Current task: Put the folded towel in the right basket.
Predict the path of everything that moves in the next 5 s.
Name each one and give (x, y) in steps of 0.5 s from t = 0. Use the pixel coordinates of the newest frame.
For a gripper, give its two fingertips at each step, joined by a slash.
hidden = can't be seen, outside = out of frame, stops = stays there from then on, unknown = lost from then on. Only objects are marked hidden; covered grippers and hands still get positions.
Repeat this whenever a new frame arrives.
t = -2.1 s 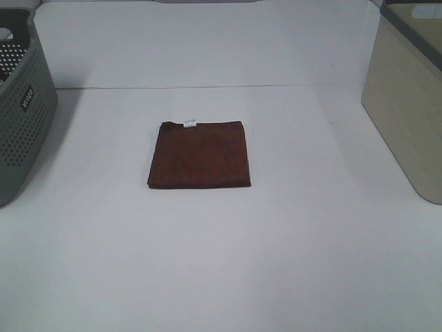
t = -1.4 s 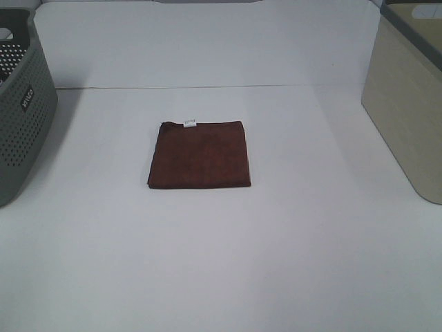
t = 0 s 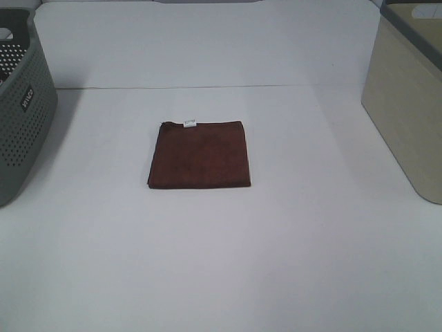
folded brown towel: (200, 156) (200, 156) (200, 156) (200, 156) (200, 156) (200, 156) (200, 156) (200, 156) (200, 156) (198, 156) (180, 156)
black robot gripper: outside outside outside outside outside outside (282, 80)/(330, 94) (257, 106)/(298, 120) (234, 130)/(267, 146) (222, 137)/(254, 160) (195, 150)/(220, 159)

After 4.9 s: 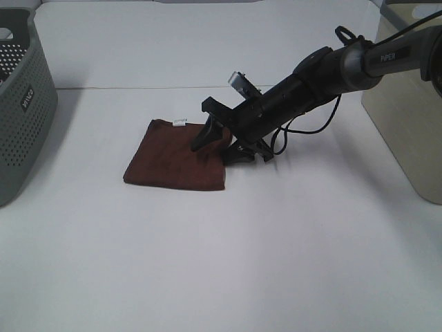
folded brown towel: (181, 156) (177, 155) (188, 151) (236, 120) (298, 71) (353, 35) (405, 8) (432, 28) hidden (439, 43) hidden
black robot gripper: (193, 148)/(221, 159) (207, 160)/(212, 160) (208, 129)/(211, 132) (241, 90)/(245, 92) (274, 55)/(278, 56) outside outside outside outside outside outside

